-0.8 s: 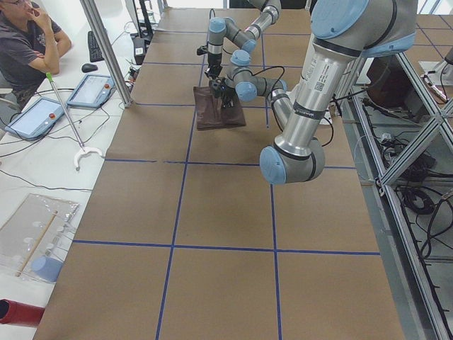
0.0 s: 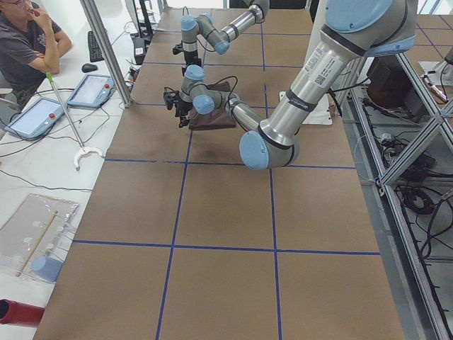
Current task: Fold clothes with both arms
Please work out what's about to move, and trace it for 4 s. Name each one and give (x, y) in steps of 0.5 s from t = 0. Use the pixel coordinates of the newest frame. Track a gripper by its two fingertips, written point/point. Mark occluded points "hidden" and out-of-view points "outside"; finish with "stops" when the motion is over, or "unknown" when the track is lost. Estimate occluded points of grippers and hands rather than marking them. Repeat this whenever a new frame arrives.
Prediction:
robot's left gripper: (180, 127)/(177, 118) (184, 126)/(181, 112) (175, 138)/(178, 123) (149, 178)/(162, 164) (160, 206)/(176, 189) (169, 228)/(183, 207) (182, 242)/(193, 219) (185, 244)/(197, 221) (188, 245)/(197, 221)
robot's right gripper: (190, 84)/(197, 79) (184, 74)/(193, 69) (182, 48)/(188, 42) (196, 20)/(196, 13) (211, 4)/outside (219, 8)/(219, 1) (222, 8)/(223, 2) (220, 4)/outside (220, 3)/outside

